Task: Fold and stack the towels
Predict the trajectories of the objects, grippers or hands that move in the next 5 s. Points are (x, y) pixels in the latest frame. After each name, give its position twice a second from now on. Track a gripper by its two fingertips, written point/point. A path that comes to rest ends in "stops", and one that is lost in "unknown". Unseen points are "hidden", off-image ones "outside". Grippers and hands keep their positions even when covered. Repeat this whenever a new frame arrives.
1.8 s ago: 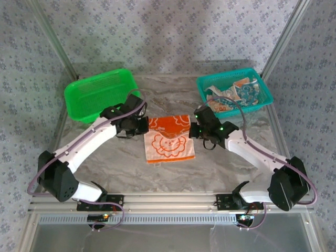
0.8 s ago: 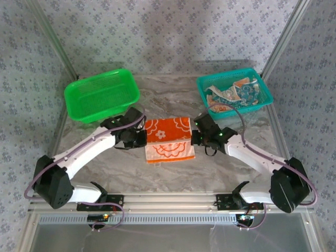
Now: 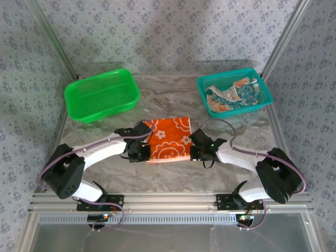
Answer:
orange flower towel: (170, 140) (170, 140) (169, 140) (168, 144) (164, 159) (165, 159) (164, 158) (164, 156) (164, 156) (164, 156) (164, 153)
robot's left gripper: (146, 160)/(147, 160) (144, 154)/(150, 153) (151, 136)/(151, 136) (152, 138)/(152, 138) (146, 155)/(146, 155) (145, 138)/(145, 138) (143, 139)/(143, 139) (140, 132)/(142, 131) (139, 135)/(142, 134) (139, 138)/(142, 137) (140, 137)/(140, 137)
robot's right gripper: (194, 154)/(195, 154) (192, 148)/(198, 148) (186, 133)/(188, 133) (182, 138)/(183, 138) (181, 154)/(183, 153) (184, 136)/(185, 136) (185, 135)/(186, 135) (184, 132)/(188, 132) (186, 132)/(190, 132) (185, 133)/(189, 134) (185, 133)/(185, 133)

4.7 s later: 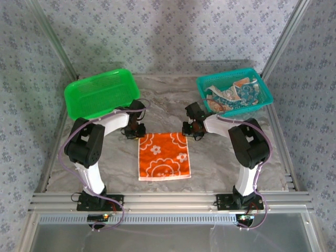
orange flower towel: (164, 156) (165, 150) (166, 144) (166, 138) (166, 141) (167, 145) (167, 148) stops
robot's left gripper: (139, 138)/(141, 137) (140, 137)/(140, 137) (143, 123)/(143, 123) (141, 120)/(141, 120) (141, 123)/(141, 123) (140, 136)/(140, 136) (141, 144)/(141, 144) (142, 146)/(142, 146) (142, 148)/(142, 148) (135, 151)/(147, 152) (137, 151)/(148, 150)
robot's right gripper: (185, 134)/(187, 134) (185, 133)/(186, 133) (188, 121)/(188, 121) (189, 118)/(189, 118) (187, 123)/(188, 123) (190, 134)/(190, 133) (191, 140)/(191, 139) (192, 140)/(192, 140) (191, 141)/(191, 141) (188, 143)/(199, 139) (187, 141)/(197, 139)

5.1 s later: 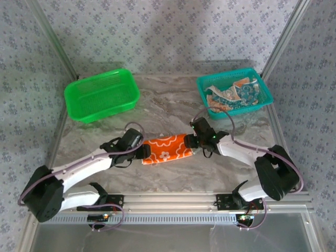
orange flower towel: (167, 149) (167, 149) (167, 149) (166, 150) (158, 149) (136, 127) (121, 98) (118, 82) (118, 87) (126, 87) (129, 87)
robot's left gripper: (137, 151)/(148, 150) (138, 155)/(147, 152) (140, 155)/(149, 151) (143, 156)/(150, 154) (139, 152)/(139, 152) (125, 122)/(125, 122) (114, 84)/(115, 84) (106, 66)/(106, 66) (111, 72)/(111, 72) (127, 74)/(127, 74) (128, 73)/(128, 73)
robot's right gripper: (187, 141)/(197, 139) (185, 144)/(194, 143) (183, 146)/(193, 145) (183, 146)/(193, 145) (181, 139)/(193, 138) (176, 126)/(193, 125) (180, 125)/(197, 124) (184, 126)/(201, 125) (188, 125)/(205, 126) (193, 125)/(209, 127) (190, 126)/(207, 128)

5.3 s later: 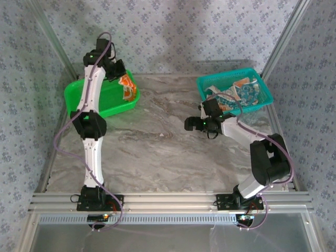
orange flower towel: (128, 87) (111, 100) (110, 101) (110, 101) (109, 101) (108, 99) (116, 107) (125, 115) (125, 116) (121, 117) (119, 116)
green plastic basket: (102, 96) (102, 96) (102, 96) (102, 96) (101, 95) (100, 94) (107, 102) (115, 111) stops
robot's left gripper: (123, 75)/(123, 75) (85, 103)/(99, 97) (84, 100)/(95, 96) (99, 107)/(100, 106) (100, 109)/(100, 109) (97, 105)/(97, 105) (106, 114)/(106, 114) (119, 128)/(120, 128) (115, 128)/(116, 128) (107, 123)/(108, 123) (104, 120)/(106, 119)
robot's right gripper: (187, 126)/(204, 127) (178, 124)/(194, 124) (178, 126)/(194, 126) (180, 126)/(197, 126) (182, 126)/(198, 126) (183, 126)/(199, 126) (161, 116)/(177, 116) (143, 115)/(157, 119) (140, 114)/(148, 118) stops

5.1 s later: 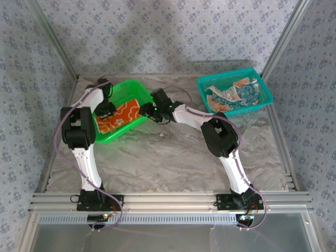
orange flower towel: (119, 116) (118, 118) (118, 119) (117, 118) (116, 117) (116, 115) (114, 113) (111, 111) (108, 109) stops
green plastic basket: (116, 111) (116, 113) (116, 114) (116, 113) (113, 111) (111, 110) (108, 108) (106, 106) stops
blue patterned towel: (237, 94) (237, 94) (237, 94) (237, 94) (237, 94) (237, 94) (237, 94) (237, 94) (233, 94) (214, 90) (194, 86)
robot's left gripper: (106, 119)/(109, 118) (128, 109)/(128, 109) (126, 108)/(127, 108) (120, 103)/(126, 99) (132, 133)/(135, 132) (115, 146)/(118, 145) (95, 147)/(98, 145) (94, 138)/(107, 130) (105, 124)/(121, 115) (109, 122)/(125, 114) (110, 120)/(126, 112)
robot's right gripper: (141, 113)/(148, 117) (141, 113)/(147, 116) (140, 113)/(147, 117) (139, 110)/(153, 115) (167, 91)/(182, 97) (202, 87)/(218, 93) (210, 87)/(228, 93) (215, 91)/(230, 94) (218, 97)/(221, 97) (229, 71)/(229, 71) (207, 46)/(207, 46)

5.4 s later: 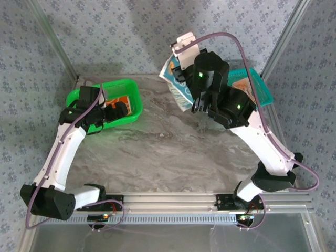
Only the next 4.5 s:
blue patterned towel: (178, 82) (181, 97) (184, 112) (184, 119) (184, 121) stops
robot's left gripper: (108, 118)/(124, 111) (109, 116)/(126, 109) (109, 117)/(125, 110) (114, 123)/(128, 116) (140, 123)/(149, 120) (152, 103)/(160, 102) (153, 93)/(159, 91) (155, 98)/(161, 96) (158, 97)/(158, 97) (156, 93)/(156, 93)
robot's right gripper: (184, 48)/(185, 48) (197, 45)/(197, 45) (185, 61)/(186, 61) (162, 104)/(162, 104) (172, 97)/(176, 97) (177, 100)/(185, 100) (179, 107)/(186, 107) (179, 107)/(187, 108) (177, 109)/(185, 109) (164, 119)/(172, 117)

